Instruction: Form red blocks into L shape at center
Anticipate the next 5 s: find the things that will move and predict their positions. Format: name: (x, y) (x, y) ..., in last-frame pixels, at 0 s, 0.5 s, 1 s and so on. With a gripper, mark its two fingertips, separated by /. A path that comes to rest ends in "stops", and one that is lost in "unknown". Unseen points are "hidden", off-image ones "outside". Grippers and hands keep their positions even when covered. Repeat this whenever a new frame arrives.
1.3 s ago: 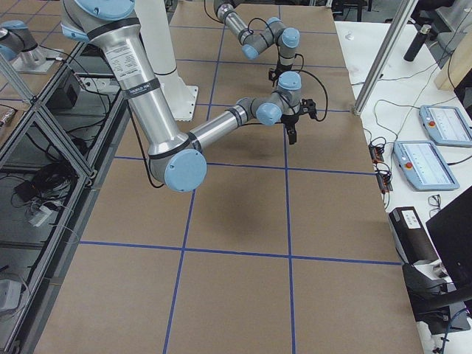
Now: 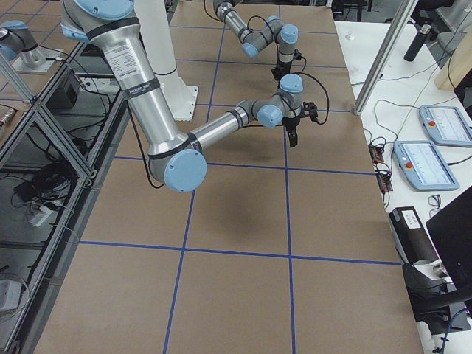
robot's left gripper: (279, 87)/(279, 87) (276, 87)/(276, 87) (277, 87)/(277, 87) (276, 89)/(276, 89) (277, 93)/(277, 93) (277, 96)/(277, 96) (279, 95)/(279, 95) (282, 93)/(282, 93) (280, 91)/(280, 91) (288, 72)/(292, 74) (284, 31)/(288, 38)
robot's right gripper: (288, 131)/(292, 146) (290, 131)/(294, 146) (291, 131)/(295, 146) (291, 131)/(295, 146) (291, 131)/(295, 146) (292, 132)/(296, 147) (292, 132)/(296, 147) (292, 132)/(296, 147) (293, 131)/(297, 146) (299, 133)/(301, 149) (307, 149)/(311, 167)

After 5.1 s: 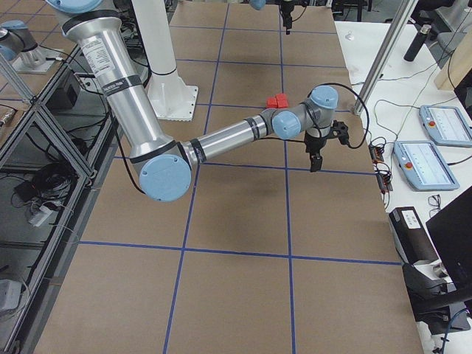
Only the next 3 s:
robot's left gripper: (284, 27)/(287, 35) outside/(282, 3) outside outside outside outside outside
robot's right gripper: (308, 153)/(312, 171) (303, 197)/(309, 220) (284, 224)/(289, 250) (274, 224)/(275, 250) (266, 214)/(264, 240) stops

